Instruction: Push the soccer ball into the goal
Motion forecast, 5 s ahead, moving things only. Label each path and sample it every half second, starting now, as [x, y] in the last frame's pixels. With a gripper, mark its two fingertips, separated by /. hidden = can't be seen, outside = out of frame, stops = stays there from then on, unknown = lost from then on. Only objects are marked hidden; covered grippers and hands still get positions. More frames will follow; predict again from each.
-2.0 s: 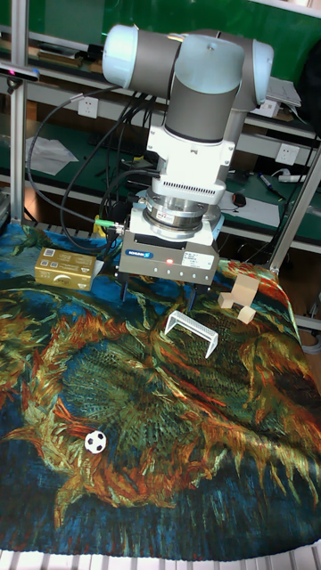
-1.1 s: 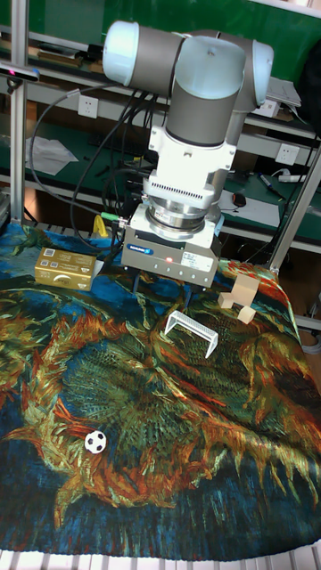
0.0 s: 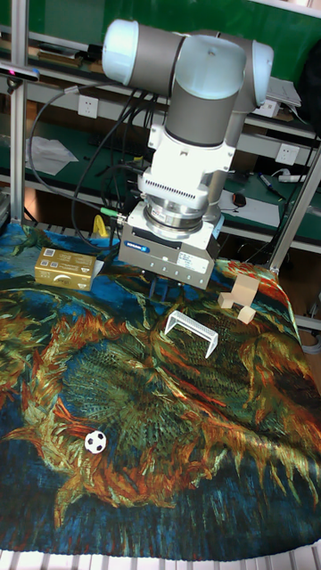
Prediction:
robot gripper: [150, 298]/[162, 301] [156, 301]/[161, 302] [156, 300]/[161, 302] [155, 300]/[160, 301] [153, 305]/[158, 306] [152, 305]/[157, 306] [154, 309]/[159, 310] [165, 315]/[170, 316] [180, 319]/[186, 320] [173, 318]/[179, 320] [165, 318]/[171, 319]

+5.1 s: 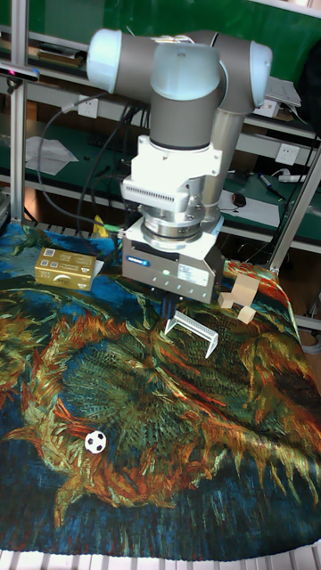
robot gripper: [164, 318]/[170, 319] [142, 328]/[148, 330] [114, 341]/[120, 343] [92, 354]/[98, 356] [92, 365]/[99, 367] [93, 377]/[99, 378] [93, 381]/[100, 382] [93, 374]/[99, 376] [93, 368]/[99, 369] [92, 368]/[98, 369] [90, 379]/[96, 380]

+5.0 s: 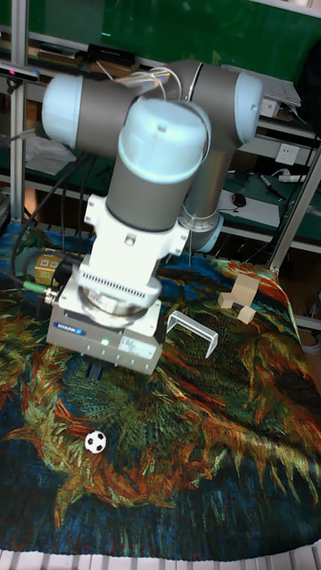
robot gripper: [90, 379]/[96, 380] [73, 403]/[79, 404] [66, 420]/[72, 421] [68, 439]/[74, 441] [69, 455]/[75, 456] [74, 460]/[80, 462] [79, 466]/[85, 467] [83, 463]/[89, 465] [86, 456]/[92, 458] [88, 450]/[94, 451] [87, 446]/[93, 448]

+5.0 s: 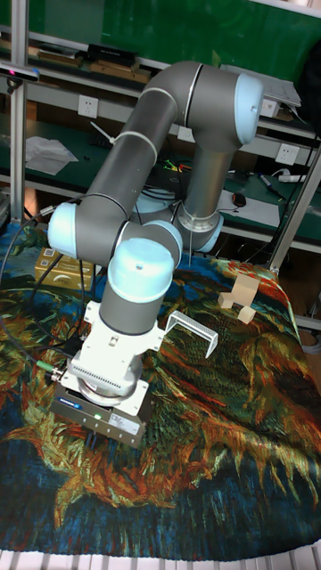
small black and white soccer ball: hidden hidden hidden hidden [102, 405] [102, 402] [103, 400] stops
robot gripper: [87, 446]/[93, 448] [87, 438]/[93, 440] [87, 431]/[93, 432] [87, 425]/[92, 426] [87, 419]/[92, 420] [87, 414]/[92, 416] [86, 410]/[92, 411] [85, 407]/[91, 408] [84, 405]/[89, 407] [80, 404]/[85, 406] [76, 405]/[82, 406]

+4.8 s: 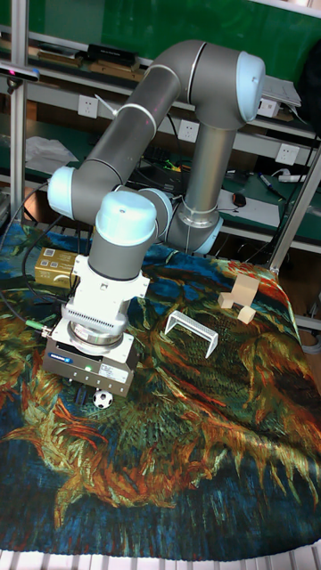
small black and white soccer ball: [103, 399] [103, 399] [103, 397] [103, 394] [104, 387] [105, 379] [108, 375] [111, 372] [115, 369] [118, 366] [118, 364]
robot gripper: [76, 404]/[82, 405] [77, 406]/[82, 408] [81, 407]/[86, 409] [90, 406]/[95, 408] [92, 400]/[97, 402] [93, 393]/[98, 395] [94, 388]/[99, 390] [95, 385]/[100, 387] [100, 380]/[105, 382] [107, 375]/[112, 376] [103, 372]/[108, 373]

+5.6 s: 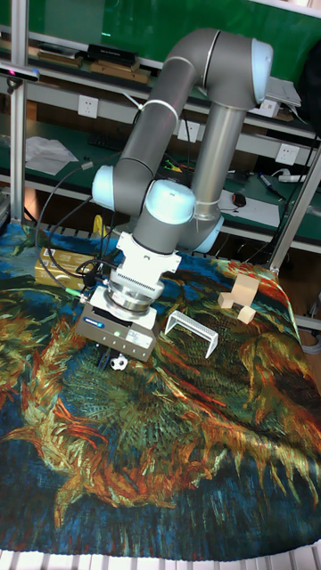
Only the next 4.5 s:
small black and white soccer ball: [118, 362] [126, 365] [134, 369] [142, 373] [142, 373] [142, 373] [142, 373] hidden hidden [142, 373]
robot gripper: [98, 368]/[103, 370] [107, 368]/[112, 370] [115, 369]/[120, 370] [124, 369]/[129, 370] [128, 380]/[133, 381] [133, 394]/[138, 395] [136, 406]/[141, 407] [131, 407]/[136, 408] [134, 401]/[139, 402] [136, 394]/[141, 395]

